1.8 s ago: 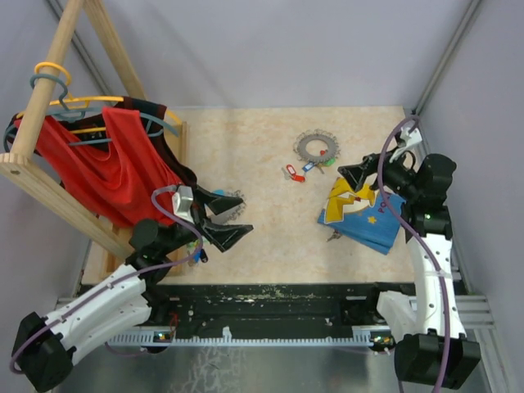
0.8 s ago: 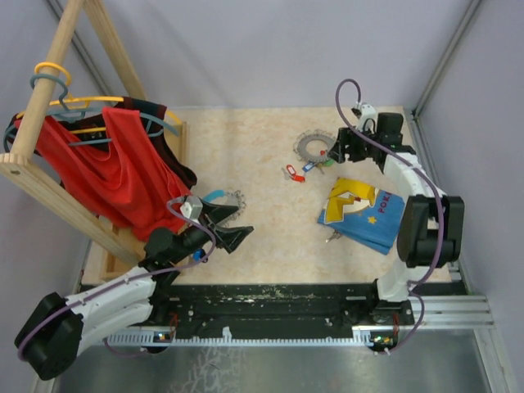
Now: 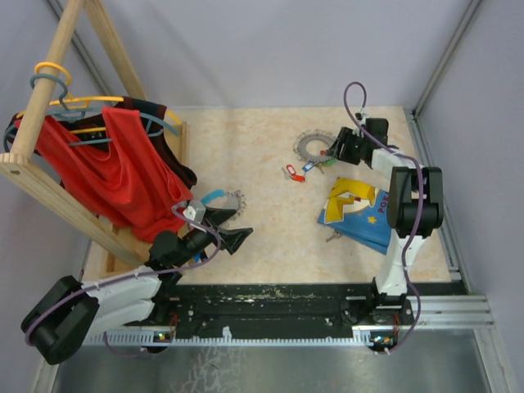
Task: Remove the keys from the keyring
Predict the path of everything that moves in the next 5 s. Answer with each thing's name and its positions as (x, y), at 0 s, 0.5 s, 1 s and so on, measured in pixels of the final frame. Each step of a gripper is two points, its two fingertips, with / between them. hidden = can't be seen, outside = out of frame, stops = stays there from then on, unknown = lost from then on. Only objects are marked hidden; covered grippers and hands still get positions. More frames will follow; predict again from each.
grey disc keyring with tagged keys: (316, 148) (316, 148) (316, 148) (315, 148) (315, 147) (315, 147) (315, 150) (314, 156) (313, 162) (310, 164) (307, 165)
robot's left gripper: (236, 211)/(251, 227) (236, 211)/(251, 227) (237, 212)/(252, 228) (237, 212)/(252, 228) (237, 213)/(252, 229) (241, 218)/(254, 236) (250, 223)/(261, 244) (262, 219)/(272, 244) (272, 210)/(283, 237) (284, 184)/(296, 210) (282, 186)/(291, 208)
robot's right gripper: (327, 154)/(338, 158) (331, 158)/(338, 162) (328, 155)/(333, 159) (329, 154)/(331, 157) (330, 152)/(331, 153) (332, 150)/(332, 151) (331, 153)/(332, 154) (332, 155)/(332, 155) (330, 164)/(330, 165) (328, 166)/(328, 166) (324, 167)/(324, 167)

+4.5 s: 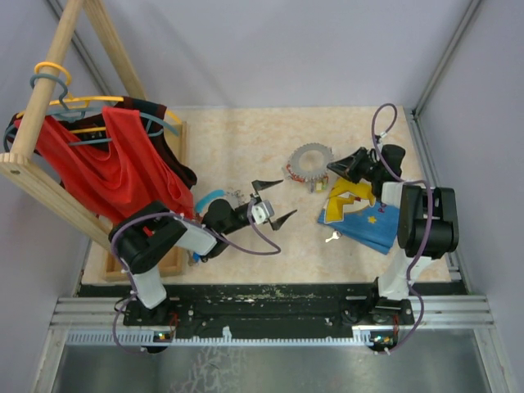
grey disc keyring with tagged keys: (310, 164) (306, 165) (297, 168) (288, 171) (283, 173) (280, 174) (278, 174) (278, 176) (277, 177) (275, 176) (276, 186)
robot's left gripper: (284, 182)/(296, 209) (282, 186)/(291, 207) (276, 191)/(284, 209) (271, 188)/(278, 203) (269, 186)/(276, 201) (272, 178)/(278, 192) (271, 174)/(277, 186) (272, 176)/(274, 180) (270, 176)/(272, 181) (263, 169)/(267, 173) (264, 181)/(268, 186)
robot's right gripper: (328, 166)/(328, 166) (323, 167)/(323, 168) (314, 170)/(314, 170) (305, 172)/(305, 173) (302, 173)/(302, 173) (299, 174)/(299, 174) (297, 175)/(297, 175) (297, 175)/(297, 175) (295, 169)/(299, 175) (299, 163)/(305, 162) (303, 187)/(306, 174)

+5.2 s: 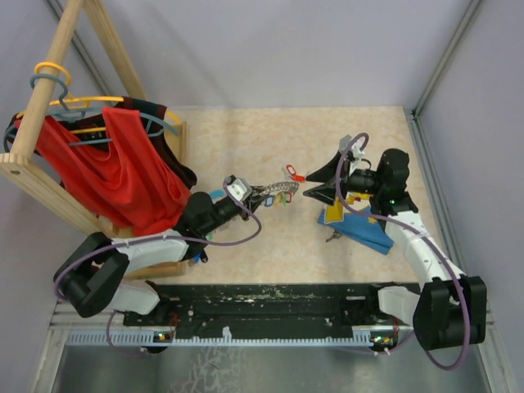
grey disc keyring with tagged keys: (278, 192) (274, 196) (271, 204) (273, 209) (275, 210) (276, 212) (276, 213) (275, 213) (275, 212) (278, 212) (289, 213)
robot's left gripper: (265, 189)/(269, 194) (265, 199)/(269, 203) (265, 207)/(268, 211) (267, 213)/(269, 218) (268, 213)/(270, 219) (270, 214)/(271, 220) (271, 216)/(272, 221) (271, 216)/(272, 222) (268, 216)/(270, 221) (267, 214)/(269, 219) (266, 219)/(269, 224)
robot's right gripper: (303, 191)/(305, 178) (297, 206)/(298, 195) (293, 209)/(295, 196) (288, 210)/(290, 201) (287, 213)/(287, 207) (285, 213)/(286, 205) (284, 211)/(285, 206) (285, 210)/(285, 209) (287, 199)/(287, 198) (294, 200)/(294, 199) (294, 209)/(294, 208)

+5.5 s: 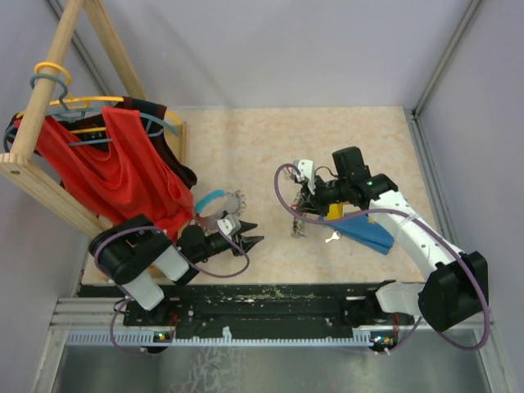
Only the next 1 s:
grey disc keyring with tagged keys: (300, 214) (296, 221) (295, 224)
robot's left gripper: (258, 226)/(264, 237) (264, 213)/(269, 223) (270, 208)/(274, 219)

